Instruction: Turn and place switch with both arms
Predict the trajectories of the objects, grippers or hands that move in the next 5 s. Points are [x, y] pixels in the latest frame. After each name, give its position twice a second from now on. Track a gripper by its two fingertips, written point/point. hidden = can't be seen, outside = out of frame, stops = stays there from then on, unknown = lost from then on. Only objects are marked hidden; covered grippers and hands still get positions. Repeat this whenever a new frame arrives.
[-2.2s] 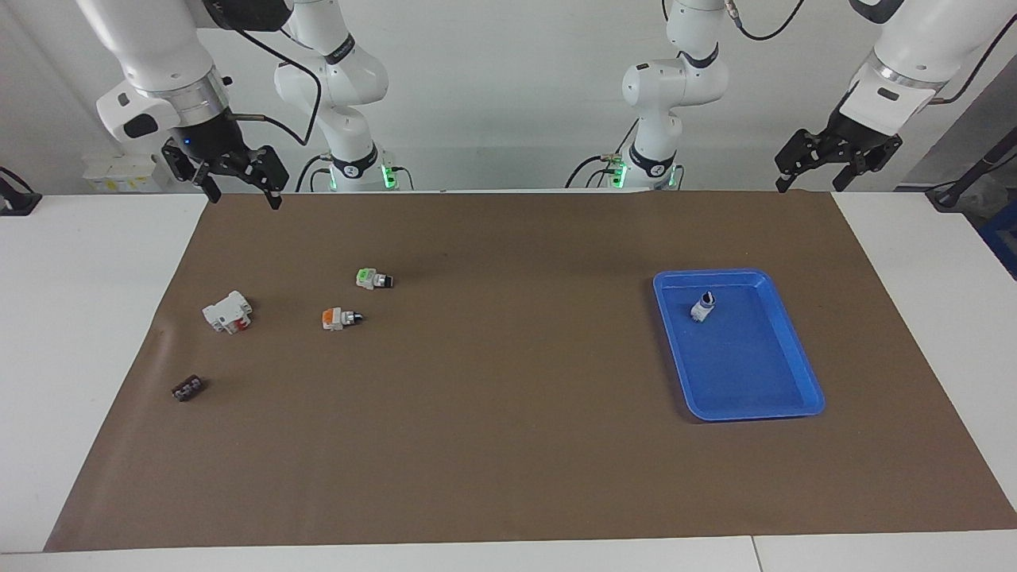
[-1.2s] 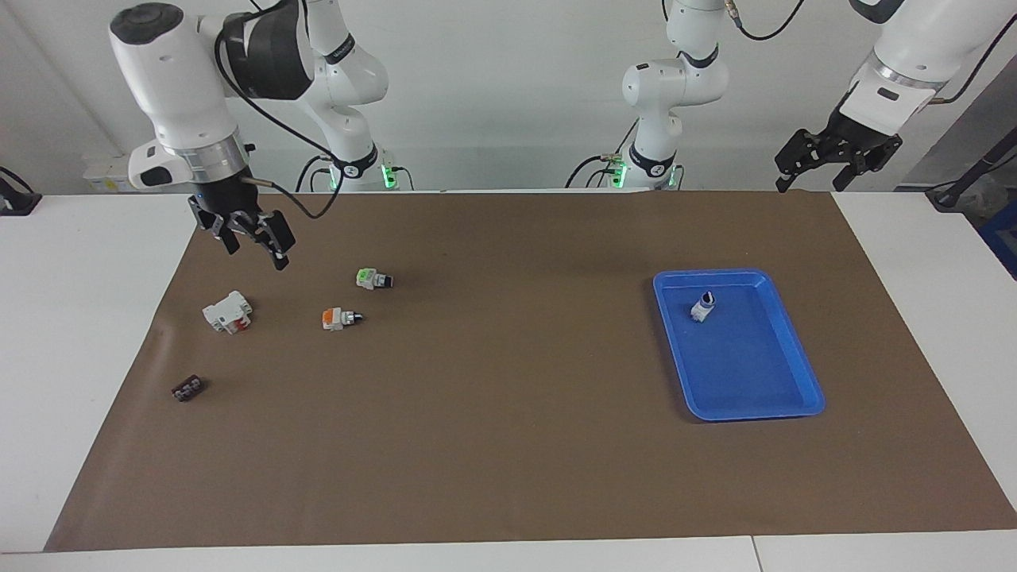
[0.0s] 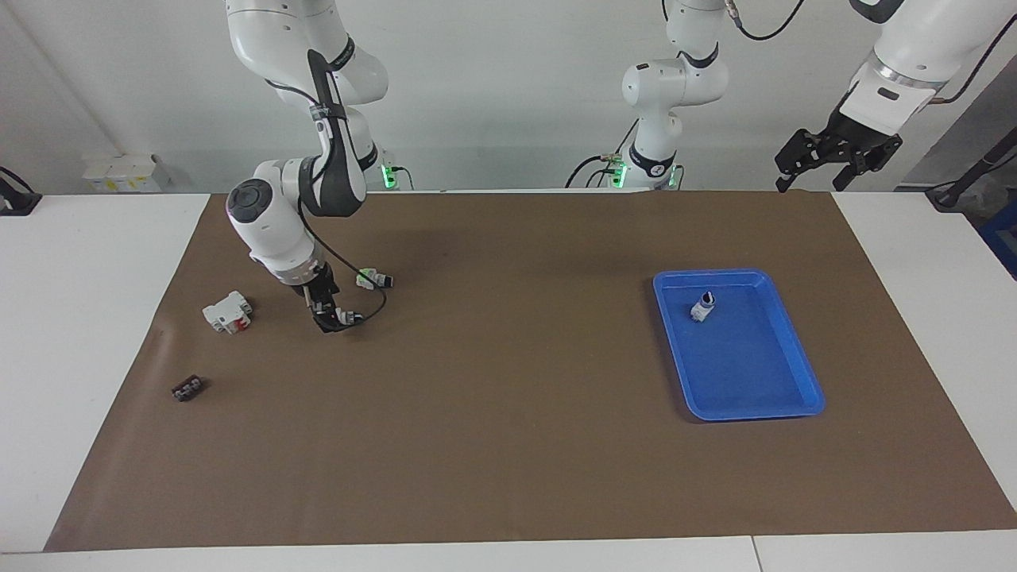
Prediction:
white and orange rotary switch: [340, 318] [340, 318] [340, 318] [342, 317] [353, 309] [407, 285] [501, 245] [566, 215] [582, 209] stops
robot's left gripper: [782, 190]/[835, 189] [782, 190]/[836, 189] [780, 190]/[834, 189] [774, 188]/[827, 187] [773, 187]/[827, 188] [760, 189]/[810, 194] [706, 186]/[747, 191] [623, 178]/[661, 193] [619, 185]/[642, 203] [603, 182]/[617, 196] [589, 185]/[608, 204]
robot's right gripper: [336, 296]/[340, 330] [328, 303]/[331, 337] [343, 304]/[347, 338] [338, 306]/[341, 338] [345, 311]/[349, 325] [406, 285]/[410, 302] [508, 242]/[510, 260] [587, 208]/[589, 226] stops

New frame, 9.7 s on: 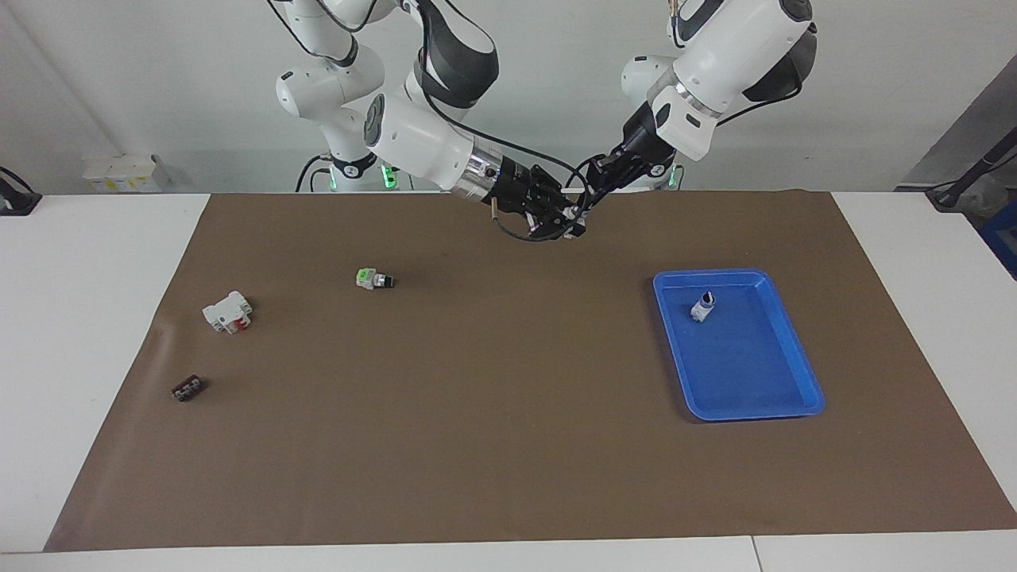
white and orange rotary switch: [574, 214] [574, 214] [572, 209] [572, 209] [616, 244] [686, 282] [726, 307] [736, 318] [725, 324] stops
robot's left gripper: [583, 202]/[587, 202] [584, 202]/[587, 201] [583, 201]/[587, 200] [575, 197]/[579, 196] [612, 226]/[616, 225] [704, 266]/[708, 266] [728, 293]/[733, 293] [752, 304]/[757, 305] [729, 315]/[734, 316] [720, 309]/[755, 320] [731, 267]/[780, 281]
robot's right gripper: [581, 214]/[584, 232] [581, 214]/[584, 232] [581, 213]/[584, 231] [574, 196]/[580, 234] [543, 199]/[558, 231] [466, 224]/[498, 240] [334, 229]/[379, 239] [241, 218]/[293, 225] [240, 207]/[295, 214] stops

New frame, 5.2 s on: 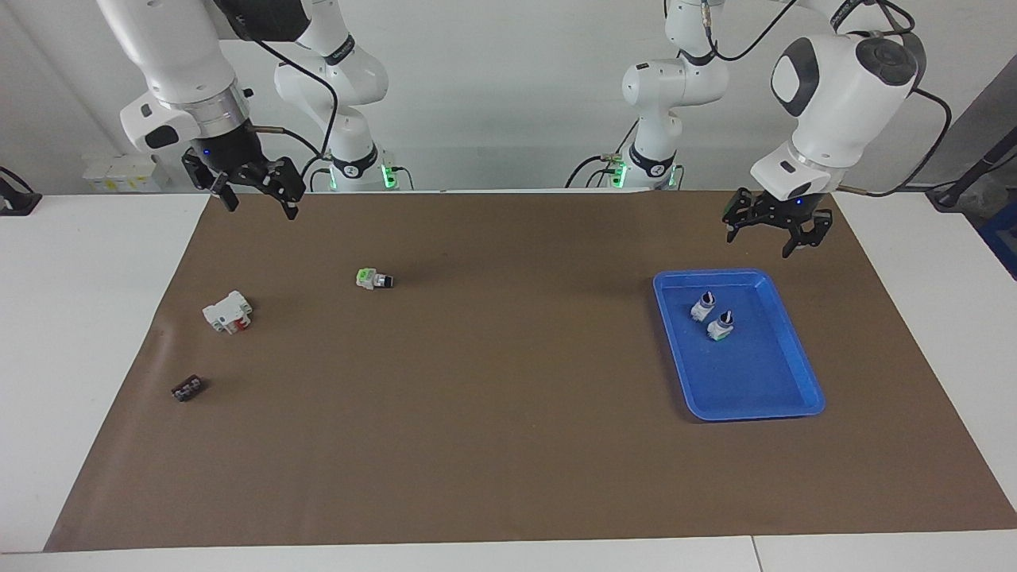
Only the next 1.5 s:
robot's left gripper: [731, 241]/[783, 255] [761, 200]/[820, 212] [766, 203]/[825, 216] [777, 184]/[836, 194]

